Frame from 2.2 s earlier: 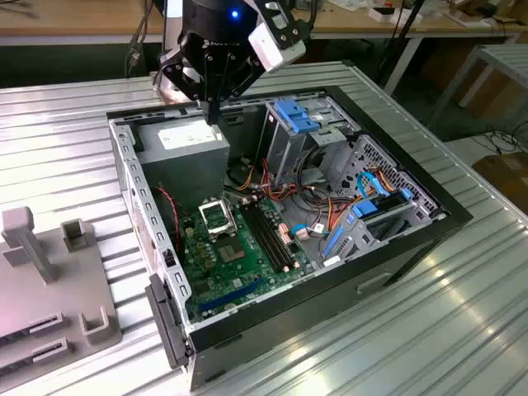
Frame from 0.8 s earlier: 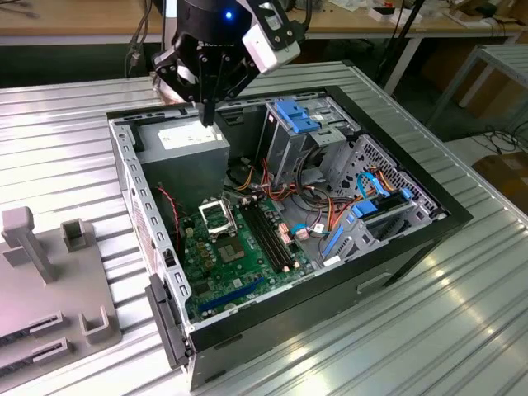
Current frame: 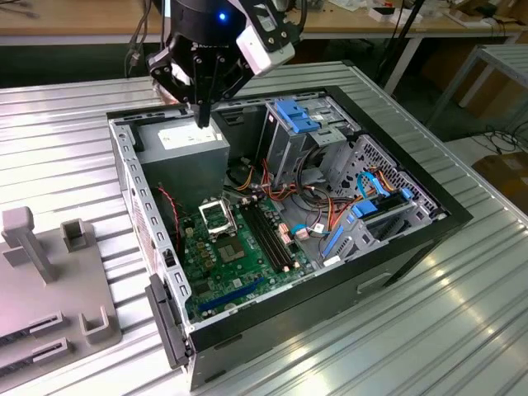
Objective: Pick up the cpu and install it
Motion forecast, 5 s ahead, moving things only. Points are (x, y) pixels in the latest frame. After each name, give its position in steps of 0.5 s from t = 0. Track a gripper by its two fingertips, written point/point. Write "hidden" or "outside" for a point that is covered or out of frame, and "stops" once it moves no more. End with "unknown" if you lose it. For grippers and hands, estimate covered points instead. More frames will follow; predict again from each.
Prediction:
gripper: (201, 123)/(201, 123) (198, 124)/(197, 124) (198, 124)/(197, 125) (196, 125)/(196, 125) (193, 125)/(193, 125) (192, 126)/(191, 126) (190, 126)/(190, 126) (189, 126)/(188, 126) (187, 127)/(187, 127) stops

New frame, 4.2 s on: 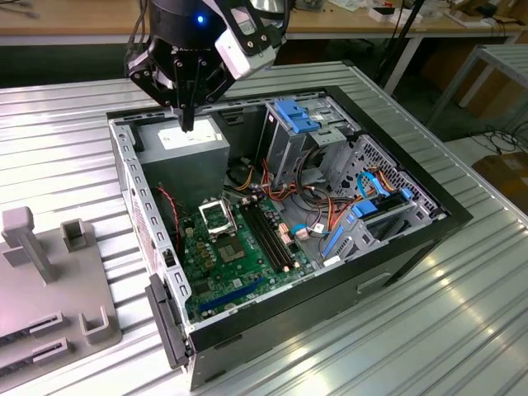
gripper: (186, 127)/(186, 127) (184, 127)/(184, 127) (183, 128)/(182, 128) (181, 128)/(180, 128) (179, 129)/(178, 129) (177, 129)/(176, 129) (175, 130)/(175, 130) (173, 130)/(173, 130) (171, 131)/(171, 131) stops

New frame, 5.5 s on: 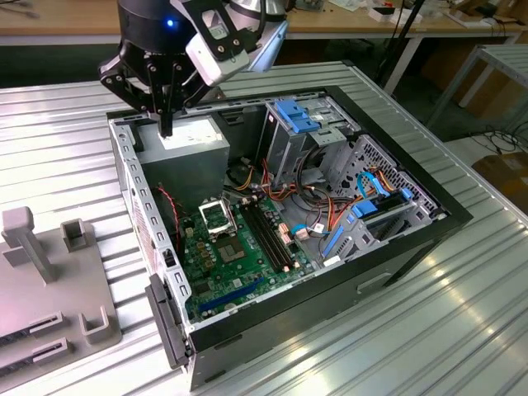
gripper: (166, 132)/(165, 132) (164, 132)/(164, 132) (164, 132)/(163, 132) (163, 132)/(162, 133) (162, 133)/(161, 133) (161, 133)/(160, 133) (159, 133)/(159, 133) (158, 133)/(157, 133) (156, 134)/(155, 134) stops

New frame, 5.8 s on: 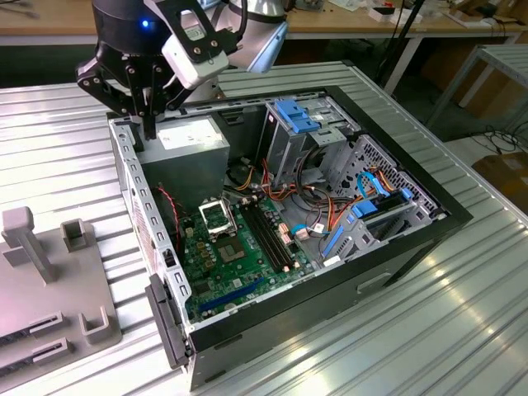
gripper: (149, 135)/(149, 135) (147, 135)/(147, 135) (144, 136)/(144, 136) (142, 136)/(142, 136) (140, 136)/(140, 136) (140, 137)/(140, 137) (139, 137)/(139, 137) stops

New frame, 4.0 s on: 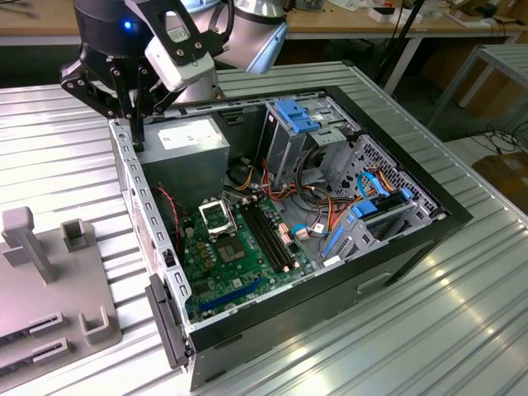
gripper: (137, 137)/(137, 137) (136, 137)/(136, 137) (135, 138)/(135, 138) (134, 138)/(133, 138) (132, 138)/(132, 138) (127, 139)/(127, 139) (125, 139)/(124, 140) (121, 140)/(121, 140) (116, 141)/(116, 141) (113, 142)/(113, 142) (109, 143)/(109, 143)

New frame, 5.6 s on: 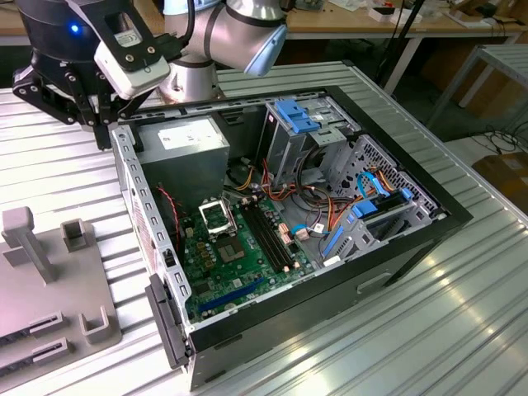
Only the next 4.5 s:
gripper: (105, 144)/(104, 144) (101, 144)/(100, 145) (95, 146)/(94, 146) (92, 146)/(91, 146) (87, 147)/(86, 148) (82, 148)/(81, 149) (76, 150)/(76, 150) (72, 150)/(72, 151) (69, 151)/(68, 151) (65, 152)/(64, 152)

